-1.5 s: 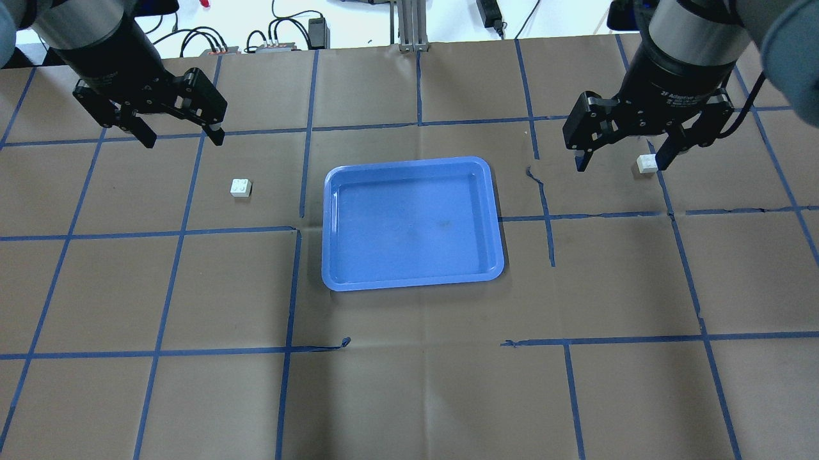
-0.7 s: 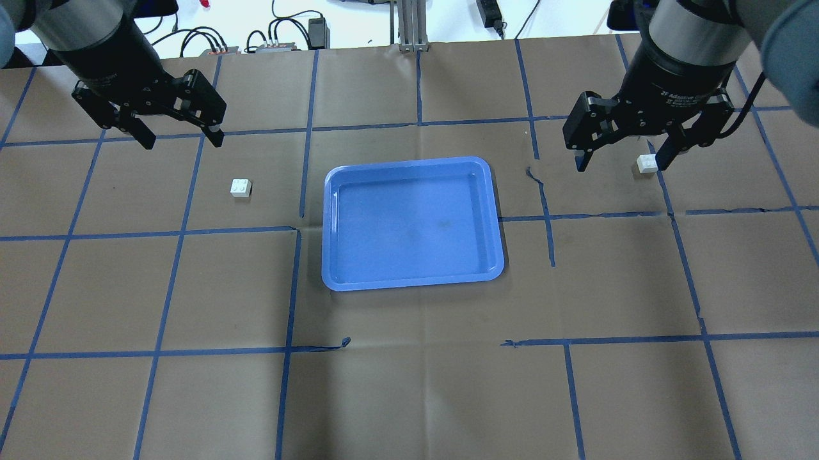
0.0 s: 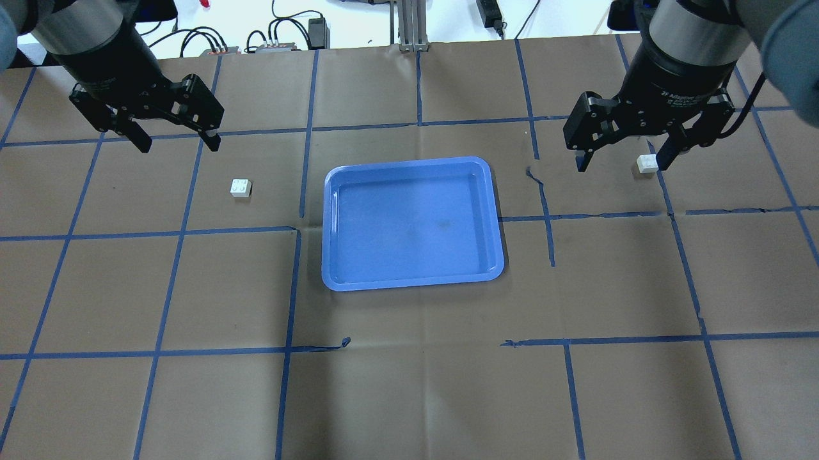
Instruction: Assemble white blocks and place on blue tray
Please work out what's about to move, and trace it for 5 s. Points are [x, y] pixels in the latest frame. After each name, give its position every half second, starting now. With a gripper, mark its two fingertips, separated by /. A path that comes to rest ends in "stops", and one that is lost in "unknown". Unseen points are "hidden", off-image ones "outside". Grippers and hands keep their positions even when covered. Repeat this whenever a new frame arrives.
small white block: [241, 188] [241, 188] [241, 188] [241, 188] [241, 188] [241, 188] [238, 188] [234, 176] [273, 167] [331, 180] [372, 201]
robot's left gripper: [152, 148]/[215, 146] [142, 149]/[205, 147] [133, 152]/[188, 154] [166, 150]/[213, 153] [196, 167]/[237, 169] [215, 183]/[253, 185] [224, 187]/[250, 188] [230, 178]/[245, 179] [269, 169]/[284, 173] [330, 177]/[340, 188] [372, 196]/[374, 210]
robot's right gripper: [582, 166]/[656, 165] [582, 166]/[655, 165] [585, 158]/[656, 152] [604, 158]/[658, 124] [673, 157]/[691, 106] [723, 148]/[712, 96] [721, 143]/[705, 97] [726, 123]/[712, 79] [703, 137]/[689, 97] [680, 163]/[662, 125] [663, 174]/[646, 138]

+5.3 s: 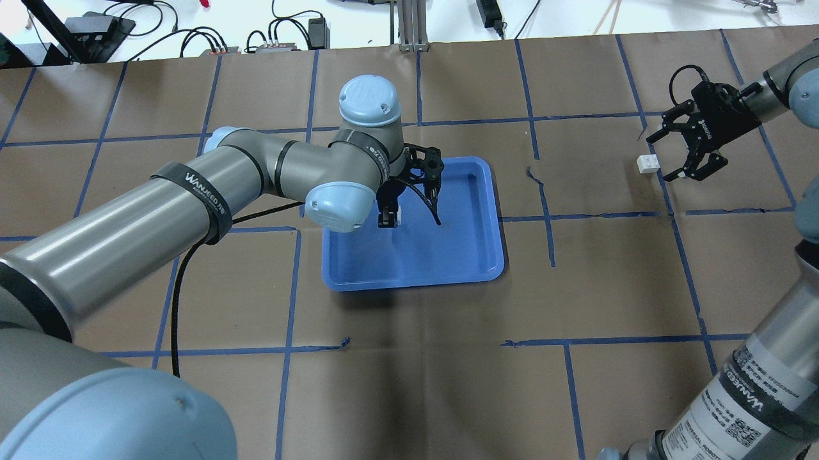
small white block: [648, 164] [648, 164] [648, 163] [649, 161] [650, 158] [639, 142] [598, 146] [544, 157] [488, 167] [447, 179] [435, 196]
robot's left gripper: [392, 208]/[391, 223] [402, 217]/[401, 232] [401, 204]/[399, 239] [390, 180]/[391, 223] [354, 178]/[373, 221] [305, 170]/[357, 191] [254, 171]/[317, 177] [204, 156]/[271, 152] [199, 145]/[265, 140] stops
robot's right gripper: [665, 178]/[649, 142] [666, 181]/[652, 146] [661, 177]/[651, 153] [659, 173]/[652, 155] [662, 164]/[656, 150] [657, 146]/[650, 131] [610, 153]/[603, 138] [557, 158]/[551, 143] [497, 166]/[495, 151] [443, 194]/[444, 179] [429, 215]/[431, 200]

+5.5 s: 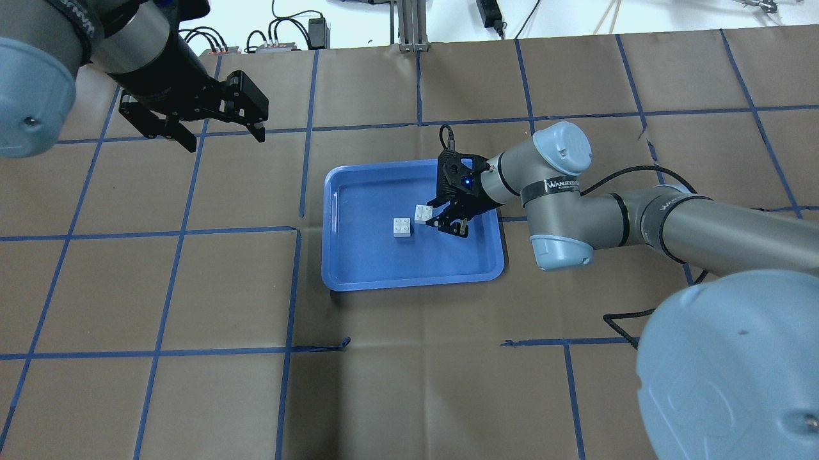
robot's right gripper: [430, 222]/[431, 207] [429, 226]/[430, 210] [424, 230]/[424, 214] [424, 232]/[424, 217] [425, 234]/[425, 219] [424, 235]/[424, 219] [424, 237]/[424, 217] [424, 237]/[425, 213] [433, 225]/[434, 182] [472, 195]/[478, 153] [550, 163]/[567, 126]

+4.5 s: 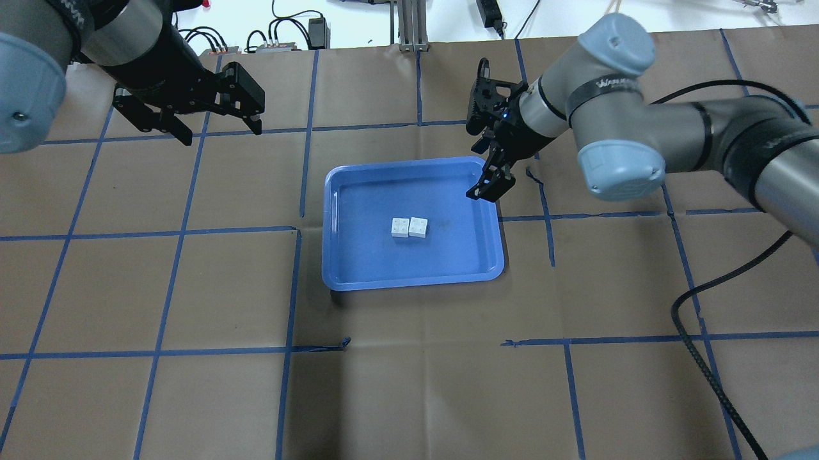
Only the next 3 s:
robot's right gripper: [472, 195]/[478, 153] [550, 163]/[567, 126] [609, 137]/[658, 110] [629, 128]/[701, 116] [589, 132]/[668, 132] [583, 138]/[659, 138] [586, 140]/[661, 141]

